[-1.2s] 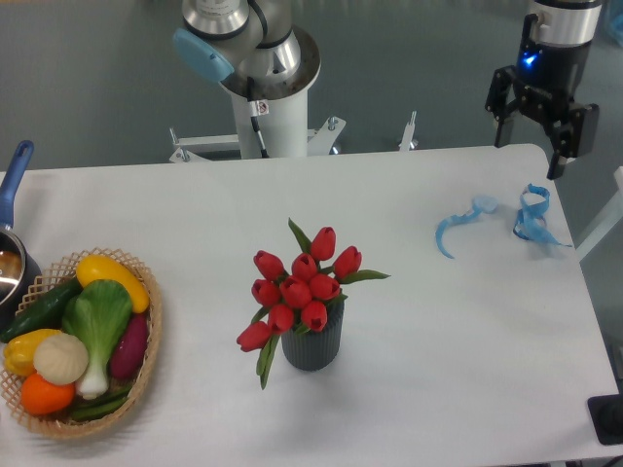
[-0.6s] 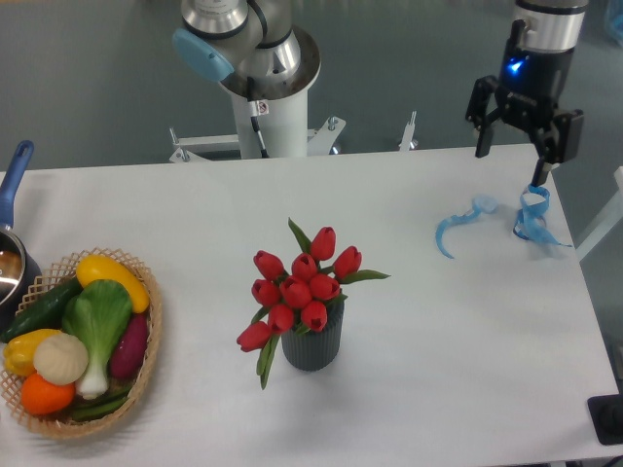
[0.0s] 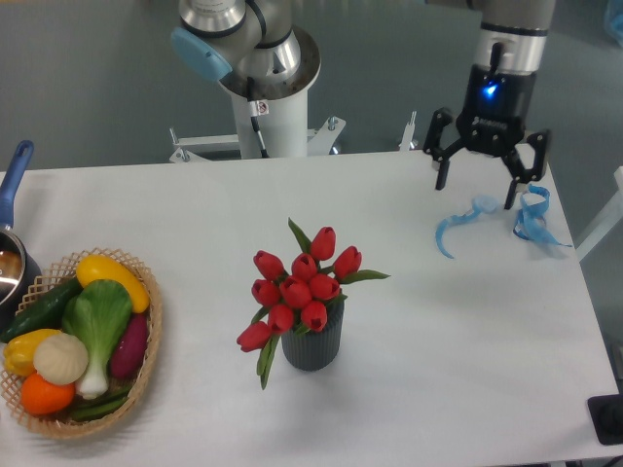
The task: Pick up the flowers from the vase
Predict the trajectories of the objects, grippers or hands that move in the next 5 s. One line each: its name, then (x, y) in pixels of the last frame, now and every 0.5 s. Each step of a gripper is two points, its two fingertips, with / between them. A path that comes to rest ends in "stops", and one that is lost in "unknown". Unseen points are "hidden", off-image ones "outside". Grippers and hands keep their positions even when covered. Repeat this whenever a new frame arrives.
red tulip bouquet: (301, 292) (301, 292) (301, 292) (299, 292) (294, 291) (298, 293) (310, 279) (322, 248) (371, 226) (447, 210) (524, 194)
dark gray ribbed vase: (311, 328) (311, 328) (311, 328) (311, 328) (311, 328) (311, 328) (311, 328) (311, 328) (306, 323) (296, 315) (286, 307)
gripper: (503, 205)/(440, 188) (420, 257)/(364, 231) (369, 278)/(317, 245) (329, 304)/(283, 266) (326, 313)/(281, 275) (315, 310)/(292, 292) (327, 299)/(303, 283) (333, 265)/(306, 249) (360, 240)/(329, 222) (487, 202)/(450, 189) (540, 215)/(505, 207)

